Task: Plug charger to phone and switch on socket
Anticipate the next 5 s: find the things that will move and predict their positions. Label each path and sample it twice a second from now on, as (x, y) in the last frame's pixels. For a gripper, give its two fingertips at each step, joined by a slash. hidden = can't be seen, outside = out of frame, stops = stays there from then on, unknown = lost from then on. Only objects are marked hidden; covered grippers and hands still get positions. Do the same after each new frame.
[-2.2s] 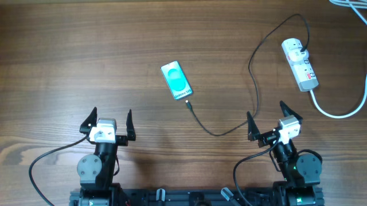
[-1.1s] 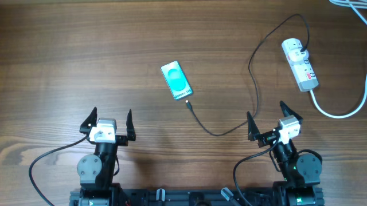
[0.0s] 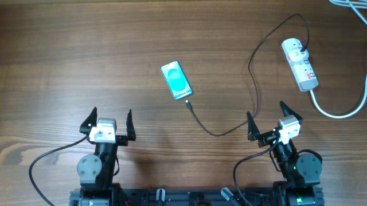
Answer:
robot's left gripper: (97, 109)/(128, 110) (97, 109)/(128, 110) (97, 109)/(128, 110) (97, 109)/(128, 110) (97, 109)/(128, 110) (96, 108)/(128, 110) (72, 98)/(109, 98) (100, 63)/(131, 59) (133, 77)/(152, 69) (166, 78)/(166, 78) (183, 88)/(183, 88)

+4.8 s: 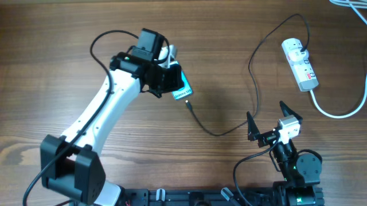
phone with blue screen: (177, 81) (177, 81) (177, 81) (177, 81) (177, 81) (177, 81) (177, 81) (177, 81) (172, 78) (171, 66) (171, 66)
robot's left gripper: (182, 84)/(182, 84) (175, 90)/(179, 89) (153, 79)/(179, 69) (157, 71)/(182, 61) (161, 84)/(184, 75) (163, 84)/(186, 74) (170, 86)/(193, 78) (165, 92)/(188, 85) (152, 102)/(176, 95) (151, 75)/(176, 77) (147, 61)/(170, 72)

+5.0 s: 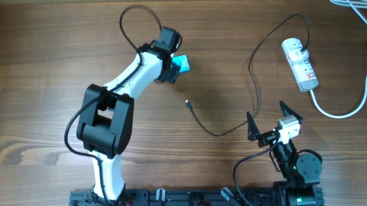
phone with blue screen: (171, 66) (172, 70) (174, 74) (175, 78) (175, 78) (175, 78) (175, 78) (175, 78) (175, 78) (175, 78) (173, 85)
robot's left gripper: (147, 61)/(170, 72) (158, 47)/(176, 62) (163, 60)/(180, 73) (165, 81)/(184, 90) (161, 69)/(185, 70) (161, 62)/(187, 61) (163, 69)/(188, 67) (163, 74)/(187, 72) (167, 74)/(192, 73) (163, 72)/(188, 72) (165, 76)/(183, 76)

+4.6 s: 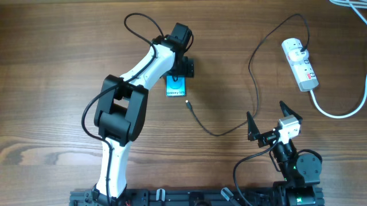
phone with blue screen: (175, 78) (172, 86) (169, 95) (169, 95) (169, 95) (169, 95) (169, 95) (170, 94) (174, 91) (177, 90) (177, 92)
robot's left gripper: (163, 74)/(187, 74) (165, 79)/(182, 79) (156, 92)/(181, 92) (155, 95)/(180, 95) (159, 94)/(179, 94) (159, 94)/(179, 94) (159, 94)/(177, 93) (160, 94)/(177, 91) (171, 90)/(184, 83) (167, 90)/(183, 84) (168, 90)/(185, 87)
robot's right gripper: (249, 112)/(279, 102) (249, 112)/(279, 102) (249, 112)/(279, 102) (249, 112)/(279, 102) (249, 112)/(279, 102) (249, 112)/(279, 102) (249, 112)/(279, 102) (249, 112)/(279, 102) (247, 112)/(274, 100) (231, 99)/(252, 94) (227, 109)/(246, 111)

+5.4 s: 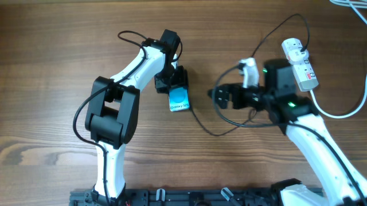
phone with blue screen: (178, 93) (181, 98) (184, 100) (184, 100) (183, 102) (178, 95) (177, 71) (178, 65) (179, 64) (179, 63) (165, 72)
robot's left gripper: (171, 92)/(187, 89) (175, 98)/(191, 95) (176, 99)/(193, 96) (178, 100)/(195, 96) (175, 100)/(198, 95) (173, 94)/(193, 88) (178, 68)/(186, 61) (183, 62)/(187, 57) (183, 62)/(185, 59) (184, 61)/(184, 61) (171, 70)/(171, 70)
robot's right gripper: (207, 92)/(226, 89) (190, 103)/(203, 103) (179, 109)/(190, 108) (185, 105)/(190, 104) (186, 104)/(187, 104) (181, 100)/(181, 100) (177, 78)/(177, 78) (182, 75)/(182, 75) (183, 74)/(183, 74) (183, 73)/(183, 74) (183, 73)/(186, 80)

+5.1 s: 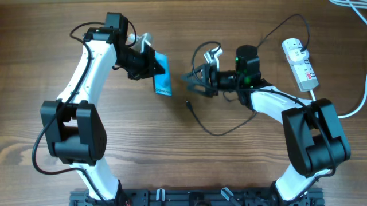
phone with blue screen: (162, 74) (155, 86) (153, 86) (151, 86) (147, 86) (143, 86) stops
black charger cable: (254, 80) (254, 80) (254, 80) (254, 80) (254, 80) (254, 80) (254, 80) (254, 80) (255, 80) (259, 79) (261, 78)
robot's left gripper: (163, 73)/(163, 72) (156, 84)/(157, 84) (158, 85)/(158, 85) (156, 85)/(157, 85) (147, 83)/(148, 83) (142, 86)/(142, 86) stops
robot's right gripper: (184, 79)/(188, 87) (191, 99)/(206, 108) (192, 98)/(207, 107) (208, 100)/(208, 100) (207, 92)/(207, 92) (201, 91)/(203, 90) (205, 118)/(222, 108) (196, 122)/(212, 107) (195, 122)/(212, 109) (212, 107)/(232, 96) (202, 107)/(225, 98)

